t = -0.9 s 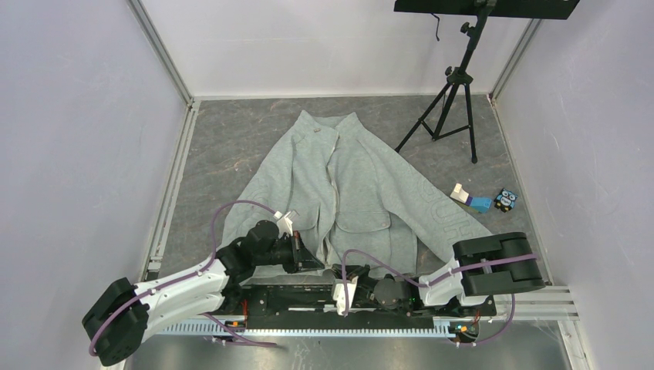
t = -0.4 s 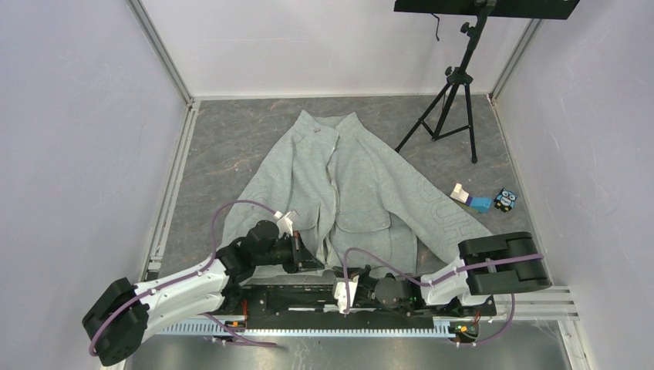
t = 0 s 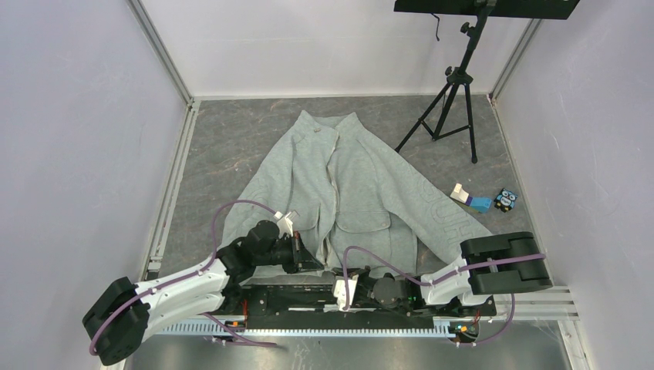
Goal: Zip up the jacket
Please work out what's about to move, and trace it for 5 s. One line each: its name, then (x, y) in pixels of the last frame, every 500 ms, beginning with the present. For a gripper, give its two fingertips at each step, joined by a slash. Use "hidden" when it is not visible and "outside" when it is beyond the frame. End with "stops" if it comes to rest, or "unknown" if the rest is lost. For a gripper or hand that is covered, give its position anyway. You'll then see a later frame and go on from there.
robot's left gripper: (323, 267)/(323, 267) (322, 267)/(322, 267) (322, 268)/(322, 268) (321, 264)/(321, 264) (319, 266)/(319, 266) (317, 267)/(317, 267) (318, 257)/(318, 257) (315, 262)/(315, 262) (320, 261)/(334, 258) (296, 253)/(318, 252) (270, 172)/(293, 182)
robot's right gripper: (333, 271)/(333, 268) (333, 271)/(333, 269) (332, 268)/(332, 268) (330, 253)/(330, 253) (333, 249)/(333, 249) (344, 187)/(344, 187) (328, 131)/(328, 131) (326, 98)/(326, 98) (337, 102)/(359, 87) (352, 157)/(377, 141) (433, 162)/(469, 146)

